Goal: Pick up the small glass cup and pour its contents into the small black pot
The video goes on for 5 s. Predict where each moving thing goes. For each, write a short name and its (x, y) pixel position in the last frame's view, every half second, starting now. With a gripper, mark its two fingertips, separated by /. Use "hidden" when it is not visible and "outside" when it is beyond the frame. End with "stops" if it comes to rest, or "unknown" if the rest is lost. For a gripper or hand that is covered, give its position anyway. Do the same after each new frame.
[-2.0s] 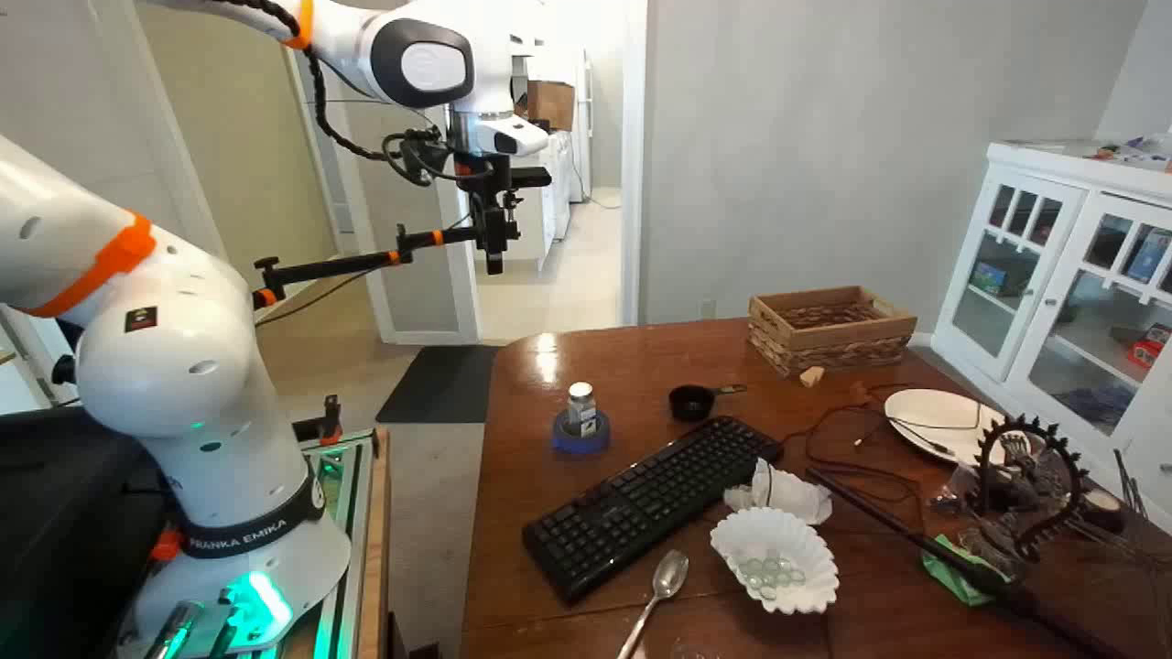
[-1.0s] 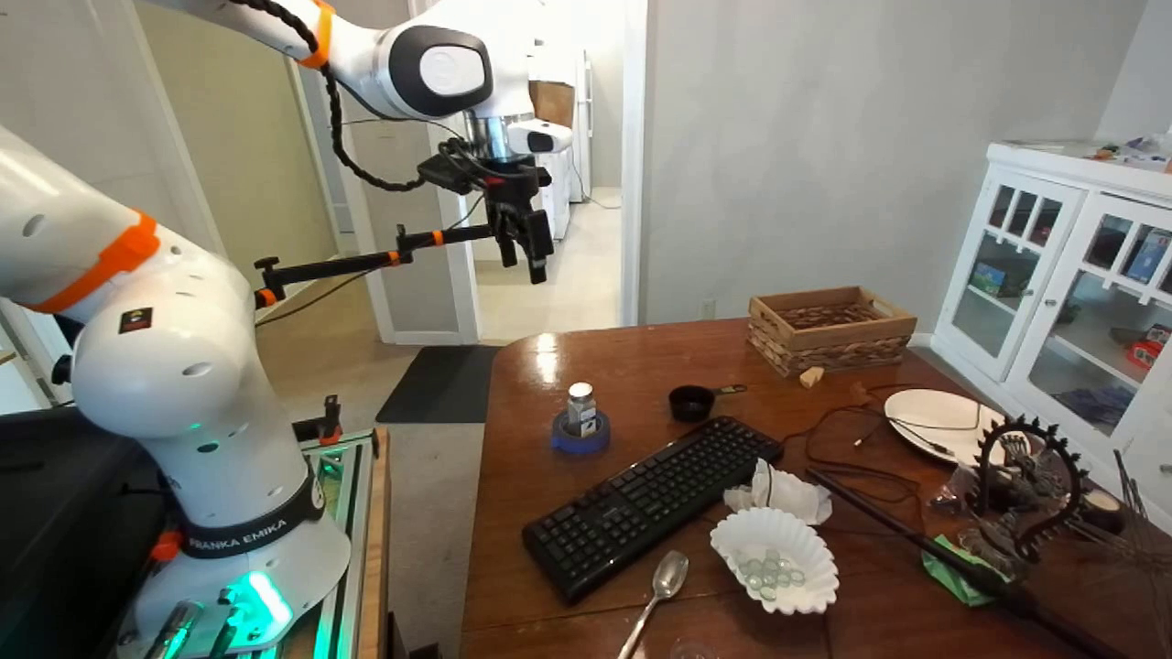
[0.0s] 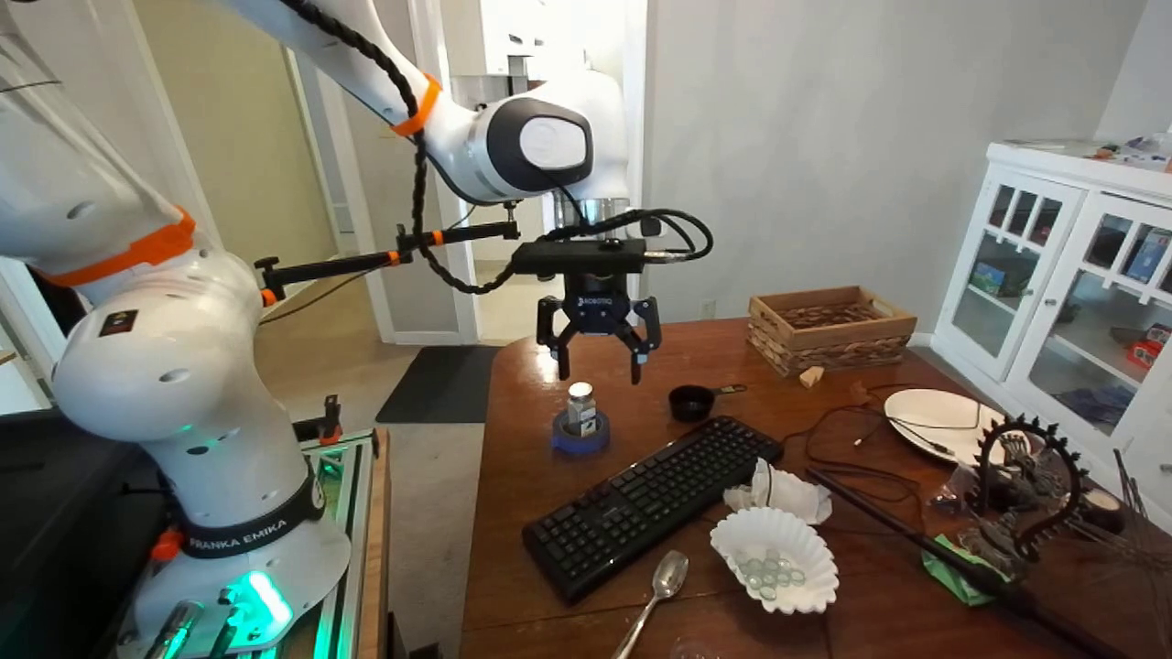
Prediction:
gripper: (634, 381)/(568, 379) (642, 383)/(574, 384) (682, 424)/(612, 438) (708, 525)/(639, 545) (722, 532)/(655, 555) (703, 560)/(636, 583) (689, 597)/(620, 621) (689, 634)/(615, 656) (702, 635)/(630, 657) (706, 623)/(638, 648) (711, 639)/outside

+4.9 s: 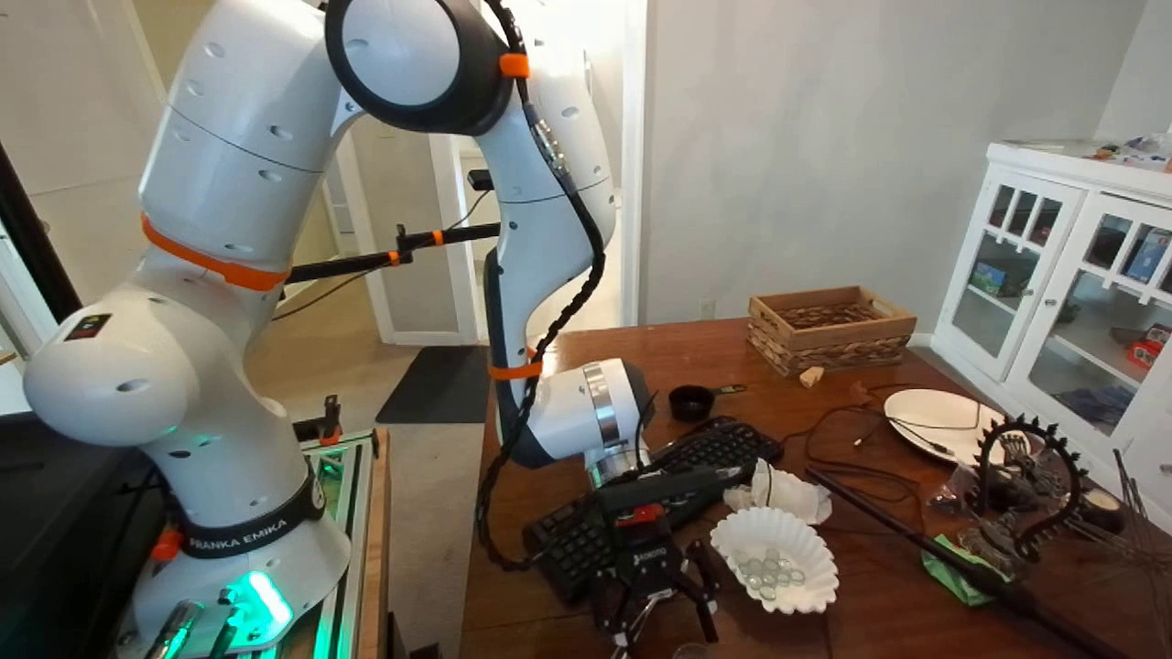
small glass cup: (690, 655) (690, 655) (690, 655) (690, 655) (690, 655) (690, 655) (690, 655) (692, 655) (693, 655) (681, 635) (660, 602)
gripper: (713, 639)/outside (701, 645)/outside outside (715, 655)/outside outside outside outside outside outside outside (671, 635)/(632, 640)

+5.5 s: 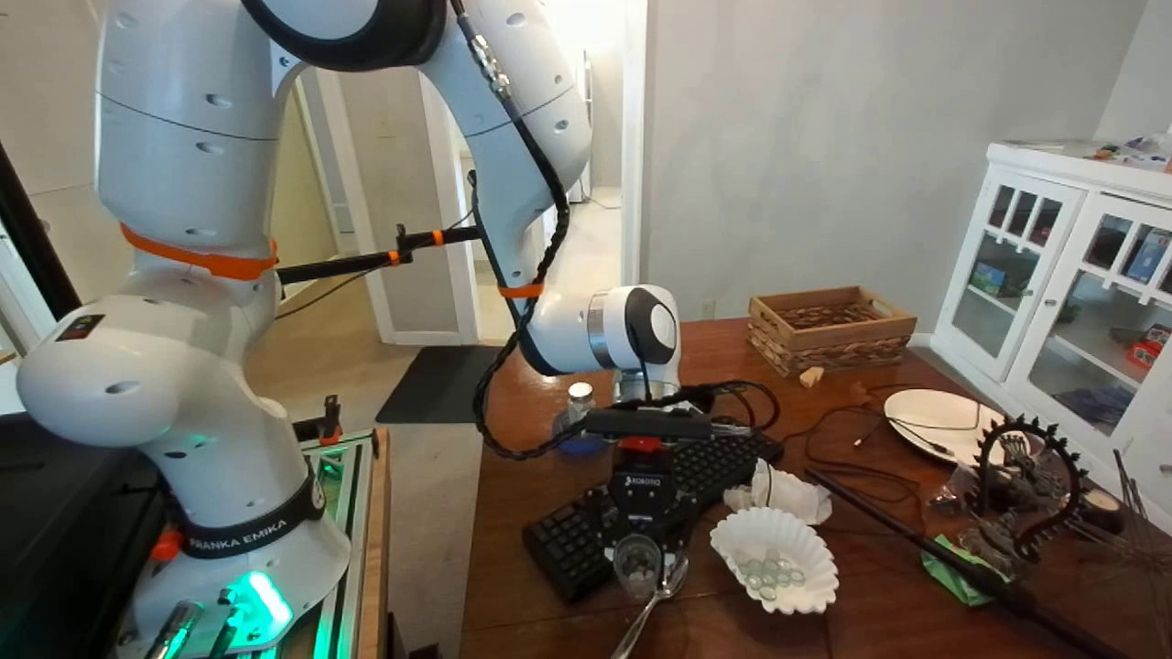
small glass cup: (637, 566) (648, 531) (658, 496) (669, 457) (674, 409) (675, 395) (685, 388) (701, 369) stops
gripper: (661, 588)/(623, 585) (662, 577)/(625, 574) (676, 548)/(640, 548) (688, 472)/(659, 473) (690, 423)/(664, 421) (687, 407)/(663, 404) (699, 401)/(675, 398) (715, 380)/(692, 379) (719, 368)/(697, 368) stops

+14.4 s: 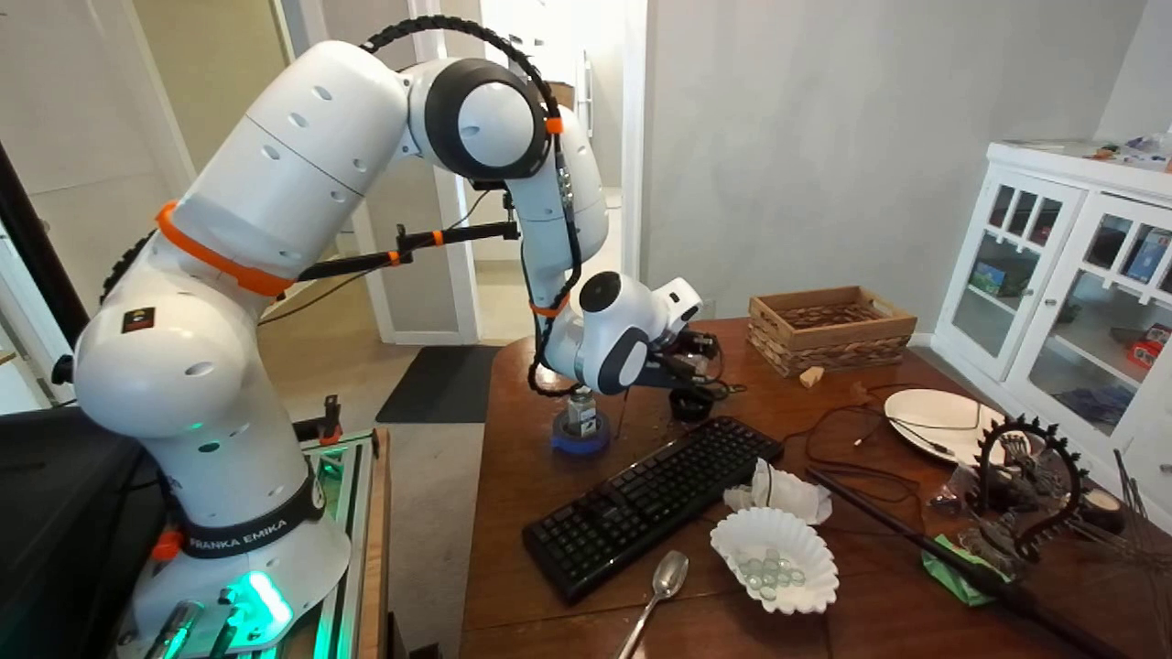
small glass cup: (694, 368) (694, 369) (698, 383) (724, 414) (744, 417) (728, 455) (709, 522) (691, 584) (694, 619) (704, 632) (714, 639)
gripper: (709, 354)/(689, 353) (707, 357)/(686, 357) (715, 375)/(693, 376) (737, 413)/(712, 417) (754, 419)/(729, 430) (739, 462)/(712, 474) (726, 532)/(692, 541) (717, 607)/(678, 611) (719, 642)/(680, 645) outside outside

